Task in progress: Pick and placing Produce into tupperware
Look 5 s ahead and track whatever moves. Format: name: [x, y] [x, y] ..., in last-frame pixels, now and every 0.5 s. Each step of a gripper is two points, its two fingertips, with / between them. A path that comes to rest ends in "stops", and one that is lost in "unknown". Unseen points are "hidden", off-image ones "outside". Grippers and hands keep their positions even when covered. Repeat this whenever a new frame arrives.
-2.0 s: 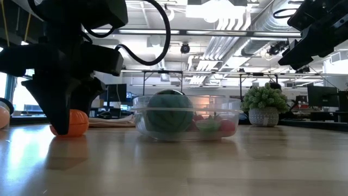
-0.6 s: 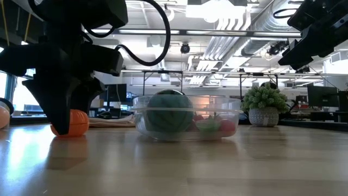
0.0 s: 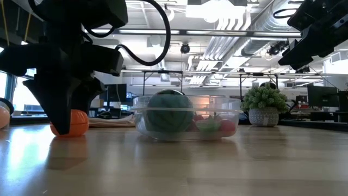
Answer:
orange toy tangerine: [70, 123] [69, 123] [106, 68] [175, 96] stops
robot's left gripper: [83, 132]/[67, 134] [82, 132]/[68, 134] [114, 80]/[105, 77] [189, 4]/outside [168, 58]/[166, 57] [140, 66]/[139, 66] [93, 83]/[93, 84] [54, 94]/[57, 94] [31, 92]/[29, 91] [6, 84]/[5, 84] outside

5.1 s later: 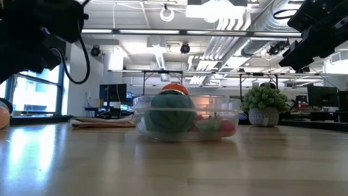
pink toy peach: [0, 117] [0, 117] [17, 118] [45, 118] [48, 118] [52, 118] [55, 118] stops
robot's left gripper: outside outside outside [14, 128]/[15, 129] [25, 131]/[24, 132] [7, 119]/[4, 121] [41, 97]/[39, 98] [60, 85]/[59, 85] [60, 85]/[59, 85] [61, 88]/[57, 86] [62, 103]/[57, 102]

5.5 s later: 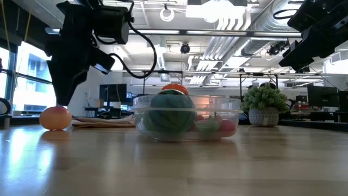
pink toy peach: [55, 118] [55, 118] [55, 118] [55, 118] [57, 118] [57, 118] [57, 118] [57, 118] [57, 118] [78, 99] [98, 80]
robot's left gripper: [65, 106]/[61, 104] [63, 114]/[58, 115] [56, 127]/[49, 130] [62, 127]/[51, 130] [62, 128]/[52, 130] [62, 128]/[52, 130] [62, 128]/[53, 130] [62, 128]/[53, 130] [63, 129]/[53, 130] [63, 129]/[54, 130] [80, 115]/[74, 115]

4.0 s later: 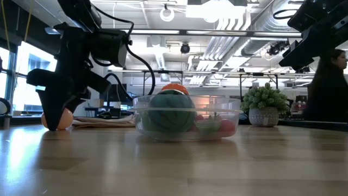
pink toy peach: [57, 118] [78, 99] [98, 80] [111, 68] hidden [210, 60] [213, 86] [210, 95] [206, 106] stops
robot's left gripper: [63, 129]/[53, 130] [63, 129]/[54, 130] [80, 115]/[74, 115] [145, 49]/[142, 38] [198, 8]/outside [224, 77]/[220, 70] [223, 97]/[219, 93] [218, 107]/[214, 103] [218, 110]/[214, 108] [223, 79]/[219, 70] [173, 42]/[165, 30]

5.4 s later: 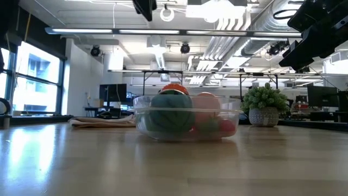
robot's left gripper: [151, 21]/[150, 16] outside outside [84, 30]/[83, 30] [83, 50]/[83, 49] [87, 54]/[86, 54] stops
robot's right gripper: [283, 62]/[280, 65] [283, 62]/[280, 65] [283, 62]/[280, 65] [283, 62]/[280, 65] [283, 62]/[280, 65] [283, 62]/[280, 65] [277, 65]/[274, 66] [256, 18]/[255, 22] outside [277, 9]/[274, 14] [273, 43]/[271, 47]

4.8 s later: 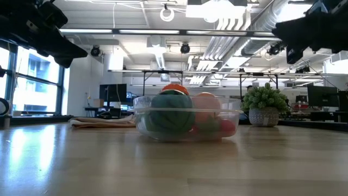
robot's right gripper: [276, 23]/[273, 28] [273, 54]/[270, 57] stops

